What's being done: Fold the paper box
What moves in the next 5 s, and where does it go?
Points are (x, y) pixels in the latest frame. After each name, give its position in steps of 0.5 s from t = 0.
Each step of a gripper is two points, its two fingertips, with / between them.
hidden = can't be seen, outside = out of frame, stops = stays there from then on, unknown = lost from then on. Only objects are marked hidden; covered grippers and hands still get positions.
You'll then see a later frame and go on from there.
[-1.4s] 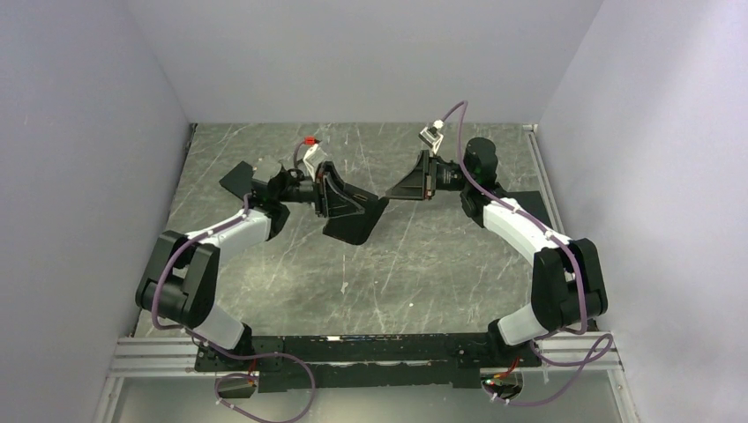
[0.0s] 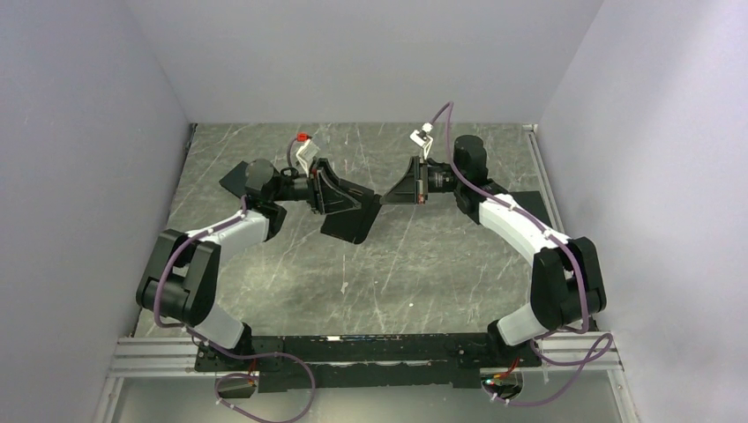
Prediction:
black paper box: (352, 213) (352, 204) (352, 195) (352, 186) (351, 188) (346, 185) (341, 178) (339, 177) (343, 180) stops
robot's left gripper: (362, 199)/(361, 204) (357, 177)/(358, 180) (358, 171)/(357, 174) (357, 169)/(357, 171) (359, 171)/(362, 172) (356, 170)/(359, 171) (343, 158)/(344, 156) (341, 160)/(340, 156) (344, 166)/(343, 161) (348, 169)/(347, 164) (350, 167)/(349, 162)
robot's right gripper: (379, 201)/(380, 201) (385, 214)/(387, 203) (374, 207)/(379, 200) (370, 197)/(370, 197) (367, 200)/(368, 199) (380, 208)/(387, 195) (395, 244)/(385, 216) (375, 230)/(369, 212) (371, 218)/(368, 203) (369, 212)/(367, 205) (367, 206)/(367, 205)

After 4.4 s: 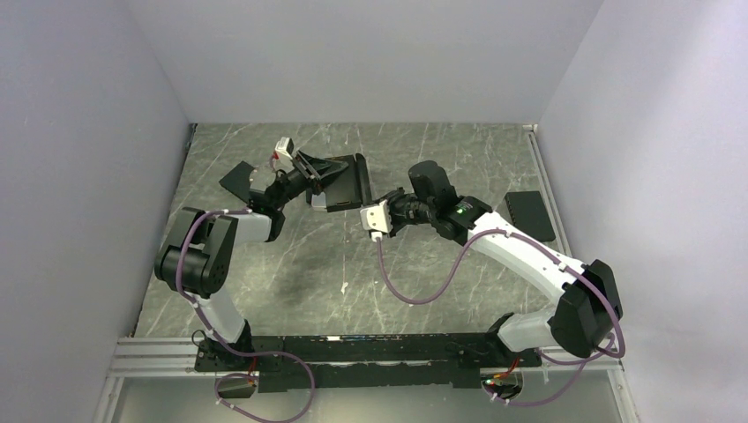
robot's right gripper: (369, 213)/(367, 205) (367, 207)/(367, 205) (367, 213)/(366, 202) (367, 208)/(367, 203) (368, 202)/(369, 185) (374, 222)/(369, 199) (371, 214)/(369, 204) stops

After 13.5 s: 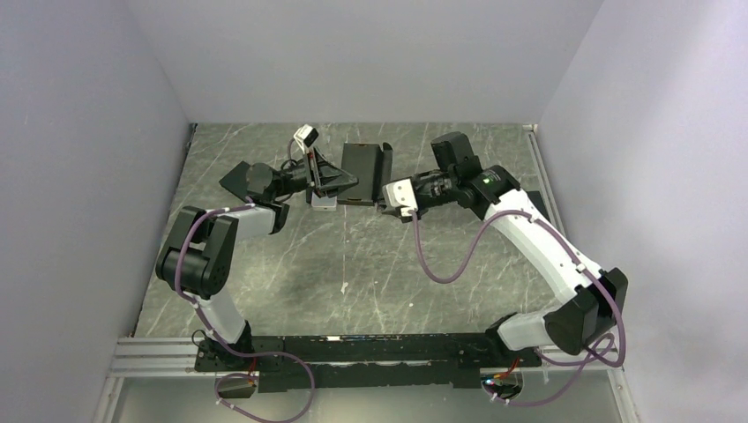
black paper box: (363, 174) (366, 171) (368, 167) (368, 167) (367, 166) (367, 166) (366, 165) (366, 165) (370, 184) (380, 210) (385, 218)
robot's left gripper: (360, 183)/(358, 179) (363, 177)/(361, 174) (364, 176)/(362, 173) (365, 174)/(363, 171) (364, 171)/(362, 168) (364, 171)/(362, 167) (362, 169)/(360, 166) (363, 172)/(362, 169) (364, 181)/(363, 177) (376, 209)/(376, 205) (379, 220)/(381, 216)
robot's right gripper: (382, 211)/(379, 198) (383, 200)/(383, 196) (384, 198)/(384, 198) (384, 194)/(384, 194) (384, 190)/(384, 190) (382, 190)/(382, 190) (379, 187)/(379, 186) (376, 191)/(376, 191) (373, 203)/(373, 203) (383, 228)/(383, 228) (387, 238)/(387, 238)

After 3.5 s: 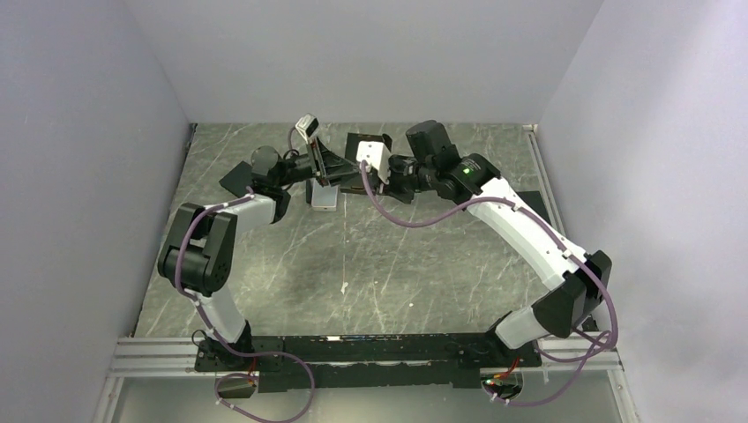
black paper box: (366, 165) (370, 184) (380, 210) (385, 218) (388, 222) (388, 218) stops
robot's left gripper: (363, 172)/(362, 169) (364, 180)/(363, 177) (376, 209)/(376, 205) (379, 219)/(381, 216) (377, 228)/(382, 223) (369, 230)/(378, 225) (352, 226)/(363, 222) (359, 209)/(368, 208) (368, 212)/(374, 213) stops
robot's right gripper: (376, 191)/(376, 191) (373, 203)/(373, 203) (383, 227)/(383, 227) (387, 238)/(387, 238) (389, 241)/(389, 241) (389, 234)/(389, 234) (387, 232)/(387, 232) (387, 233)/(387, 232) (386, 236)/(389, 231) (413, 200)/(424, 192) (401, 202)/(402, 202)

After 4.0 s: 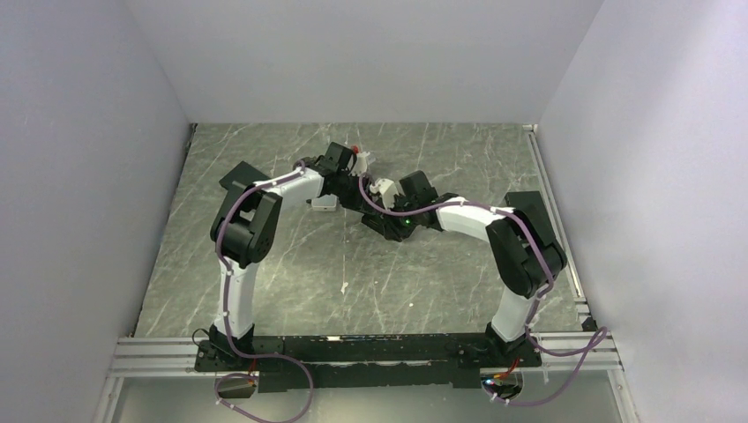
robot's left gripper: (368, 212)/(374, 213) (368, 213)/(374, 214) (368, 213)/(374, 214) (368, 214)/(376, 215) (371, 203)/(382, 208) (383, 187)/(392, 194) (350, 201)/(359, 203) (354, 220)/(362, 216) (366, 226)/(379, 222) (370, 222)/(378, 219) (370, 213)/(373, 213)
robot's right gripper: (386, 236)/(389, 232) (411, 202)/(422, 193) (402, 204)/(403, 204) (397, 205)/(399, 206) (397, 198)/(402, 197) (406, 204)/(413, 200) (395, 197)/(401, 193) (392, 205)/(398, 202) stops

